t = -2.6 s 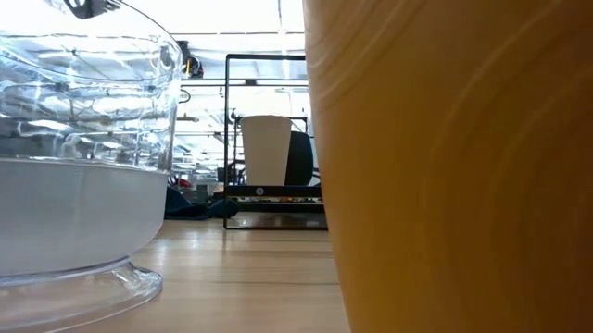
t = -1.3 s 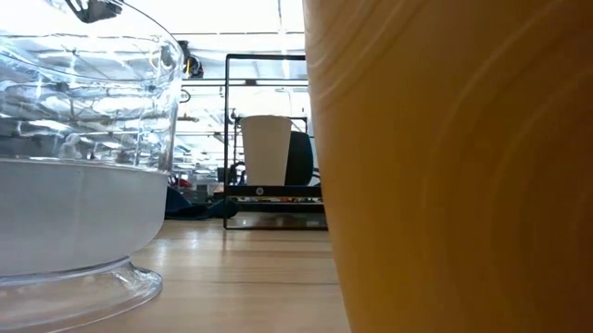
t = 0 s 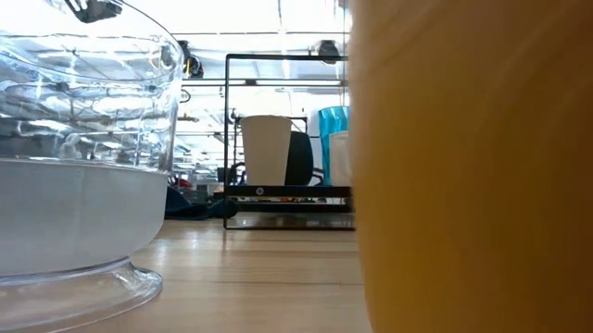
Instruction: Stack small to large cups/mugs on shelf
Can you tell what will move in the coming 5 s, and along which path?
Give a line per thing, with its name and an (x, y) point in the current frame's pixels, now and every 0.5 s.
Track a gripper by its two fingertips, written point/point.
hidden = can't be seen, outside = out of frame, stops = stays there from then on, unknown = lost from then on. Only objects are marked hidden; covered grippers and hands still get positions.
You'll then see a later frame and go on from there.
orange plastic cup: (496, 148) (543, 88) (547, 88) hidden hidden hidden hidden hidden hidden hidden hidden
robot's right gripper: (513, 1)/(478, 102) (495, 75)/(493, 80) (366, 38)/(366, 39) outside outside outside outside outside outside outside outside

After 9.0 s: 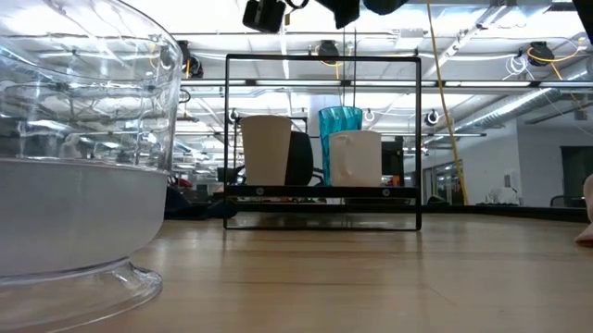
orange plastic cup: hidden hidden hidden hidden (240, 28) (233, 43) (229, 71) (236, 91) (244, 106) (246, 124) (265, 137)
robot's left gripper: outside outside outside (246, 26)/outside (249, 58)/(241, 22) (238, 77)/(225, 43) (230, 96)/(217, 64) (242, 133)/(231, 104) (245, 142)/(237, 116) (246, 155)/(238, 131) (264, 170)/(257, 145)

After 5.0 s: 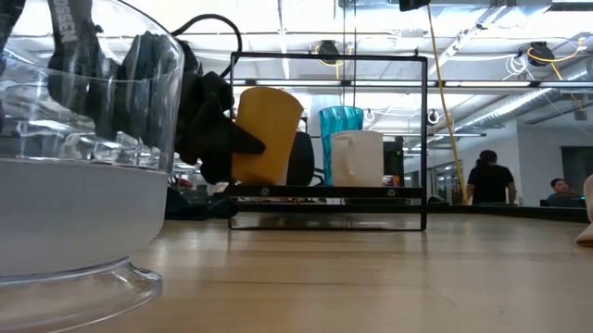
orange plastic cup: (265, 137) (264, 139) (263, 141) (258, 143) (258, 143) (258, 143) (257, 143) (254, 142) stops
robot's left gripper: (264, 170)/(257, 145) (267, 166)/(262, 142) (268, 167)/(261, 142) (269, 169)/(263, 143) (264, 179)/(258, 154) (262, 183)/(255, 159) (260, 185)/(252, 159) (259, 186)/(248, 159) (248, 176)/(234, 149) (240, 185)/(228, 163) (229, 199)/(215, 174)

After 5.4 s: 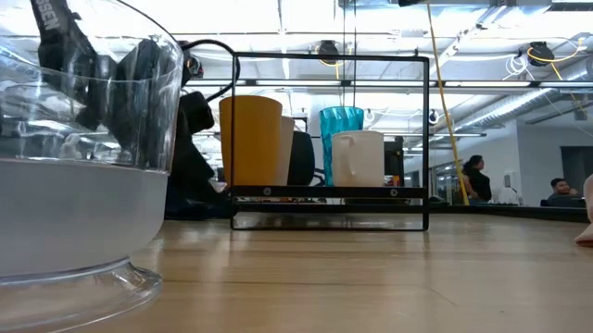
orange plastic cup: (251, 142) (251, 142) (253, 142) (254, 142) (257, 142) (264, 142) stops
robot's left gripper: (219, 198)/(209, 168) (210, 188)/(206, 172) (215, 168)/(215, 167) (218, 157)/(218, 157) (225, 146)/(225, 146) (230, 137)/(230, 137) (224, 149)/(224, 149) (167, 113)/(167, 112) outside outside outside

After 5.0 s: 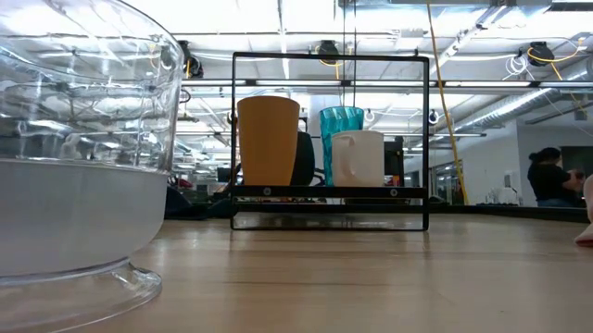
clear footed cup with frosted band: (79, 159) (79, 159) (79, 159) (79, 159) (84, 158) (82, 157) (82, 157) (174, 100) (385, 2) hidden hidden
robot's left gripper: outside outside (55, 37)/outside (64, 67)/(82, 25) (44, 70)/(59, 20) (24, 99)/(38, 52) (43, 102)/(59, 57) (136, 101)/(137, 100) outside outside outside

